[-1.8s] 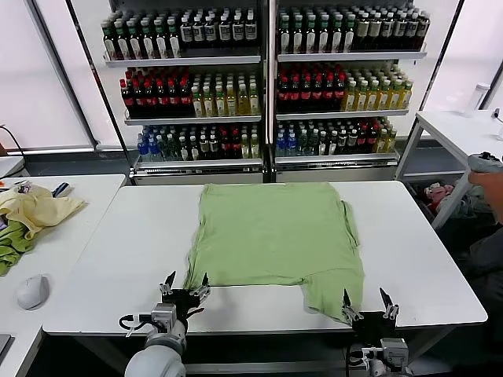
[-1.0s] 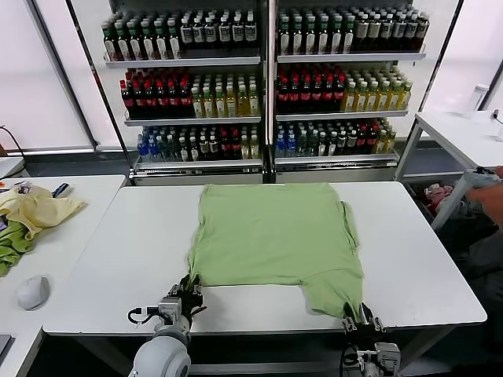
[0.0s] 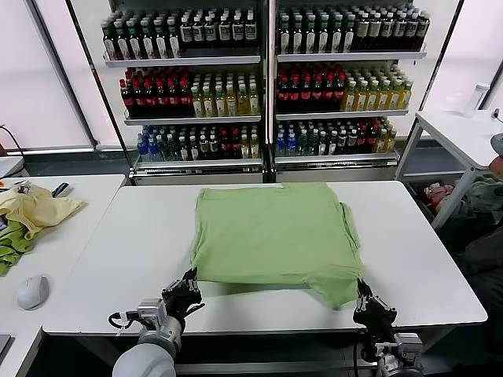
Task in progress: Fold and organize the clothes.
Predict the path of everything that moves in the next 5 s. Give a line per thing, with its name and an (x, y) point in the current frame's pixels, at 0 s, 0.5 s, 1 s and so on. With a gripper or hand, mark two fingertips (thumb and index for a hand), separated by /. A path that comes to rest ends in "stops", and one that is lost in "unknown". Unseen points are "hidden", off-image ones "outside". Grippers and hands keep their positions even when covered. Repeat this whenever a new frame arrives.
light green shirt: (276, 238) (275, 229) (274, 224) (273, 222) (273, 221) (273, 221) (272, 221) (273, 226) (274, 240) (274, 256) (272, 262)
human hand: (501, 154)/(490, 167) (501, 146)/(473, 161) (491, 138)/(459, 158) (493, 137)/(459, 157) (494, 141)/(459, 162) (491, 146)/(460, 169) (488, 147)/(458, 171) (496, 157)/(476, 173) (501, 175)/(494, 185) (501, 165)/(492, 175) (496, 136)/(468, 152)
robot's left gripper: (195, 266)/(197, 266) (199, 251)/(202, 251) (200, 239)/(202, 239) (194, 235)/(203, 236) (181, 242)/(207, 244) (188, 248)/(213, 250) (197, 251)/(206, 252) (197, 254)/(199, 255) (194, 274)/(196, 274) (178, 290)/(188, 291) (166, 267)/(196, 269)
robot's right gripper: (363, 269)/(360, 269) (360, 240)/(357, 240) (351, 223)/(349, 223) (344, 224)/(334, 225) (367, 235)/(340, 237) (358, 248)/(337, 249) (346, 253)/(341, 253) (349, 261)/(346, 261) (357, 280)/(355, 280) (370, 279)/(354, 281) (372, 243)/(339, 247)

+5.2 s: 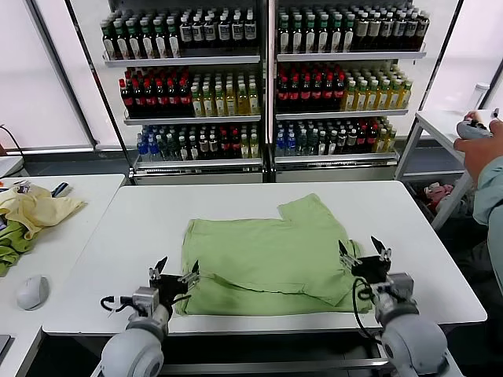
light green shirt: (272, 262) (272, 262) (272, 262) (270, 262) (270, 262) (269, 262) (270, 262) (273, 267) (274, 277) (273, 278) (267, 279)
human hand: (491, 123)/(454, 144) (465, 125)/(435, 145) (455, 130)/(429, 151) (455, 135)/(435, 159) (464, 130)/(441, 155) (473, 125)/(447, 151) (495, 113)/(465, 141) (501, 134)/(471, 158) (501, 152)/(465, 172) (498, 160)/(465, 176) (489, 154)/(460, 178)
robot's left gripper: (170, 252)/(201, 255) (176, 226)/(204, 228) (176, 220)/(202, 222) (181, 226)/(203, 226) (193, 232)/(200, 232) (195, 232)/(196, 231) (193, 224)/(194, 224) (193, 233)/(195, 233) (194, 260)/(196, 260) (180, 260)/(196, 263) (172, 272)/(201, 273)
robot's right gripper: (361, 228)/(331, 232) (344, 205)/(317, 208) (338, 200)/(313, 201) (328, 208)/(309, 208) (318, 212)/(314, 212) (319, 205)/(317, 205) (326, 202)/(324, 202) (337, 217)/(335, 217) (349, 245)/(347, 245) (359, 258)/(341, 258) (363, 256)/(331, 258)

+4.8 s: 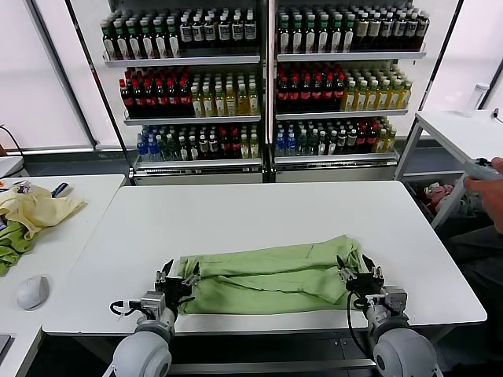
light green shirt: (272, 279) (261, 279) (250, 278) (237, 277) (223, 274) (213, 272) (217, 274) stops
human hand: (494, 161)/(464, 183) (482, 145)/(454, 171) (470, 128)/(443, 159) (470, 124)/(447, 153) (488, 138)/(476, 157) (501, 149)/(498, 159) outside (479, 137)/(454, 158) (466, 154)/(449, 178) (469, 155)/(457, 181) (456, 159)/(453, 183)
robot's left gripper: (171, 264)/(200, 266) (181, 278)/(200, 278) (184, 279)/(186, 279) (121, 250)/(123, 249) (138, 226)/(140, 225) (206, 237)/(209, 236) (237, 247)/(252, 248) (199, 248)/(228, 248) (164, 257)/(192, 254) (170, 270)/(196, 267) (185, 266)/(195, 263)
robot's right gripper: (363, 260)/(334, 262) (366, 250)/(334, 252) (368, 242)/(335, 244) (368, 236)/(335, 238) (365, 235)/(332, 237) (359, 233)/(328, 236) stops

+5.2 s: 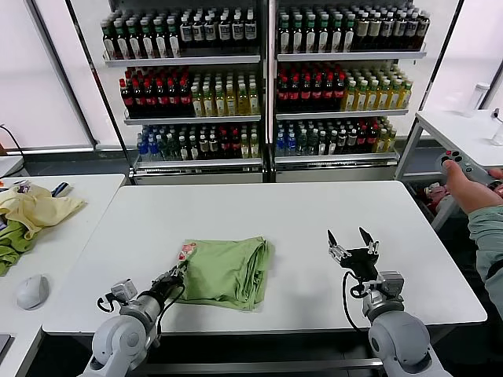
light green shirt: (221, 273) (208, 268) (133, 244) (147, 243) (215, 247) (219, 248) (220, 249) (222, 250) (237, 243) (277, 225) (279, 225)
human hand: (446, 163)/(447, 184) (429, 152)/(433, 174) (480, 136)/(473, 153) outside outside outside outside (497, 144)/(491, 159) (501, 141)/(494, 158) (501, 145)/(498, 156) outside
robot's left gripper: (185, 263)/(190, 262) (174, 253)/(175, 252) (96, 217)/(97, 216) (168, 226)/(170, 226) (256, 244)/(261, 245) (255, 233)/(278, 239) (179, 238)/(212, 239) (154, 250)/(189, 249) (152, 254)/(187, 253) (159, 252)/(194, 252) (167, 252)/(203, 253)
robot's right gripper: (359, 232)/(327, 235) (357, 231)/(326, 234) (356, 228)/(325, 231) (359, 226)/(327, 229) (365, 223)/(332, 225) (342, 232)/(311, 233) (290, 243)/(262, 242) (267, 240)/(253, 238) (276, 229)/(273, 229) (311, 201)/(308, 203) (348, 198)/(329, 204)

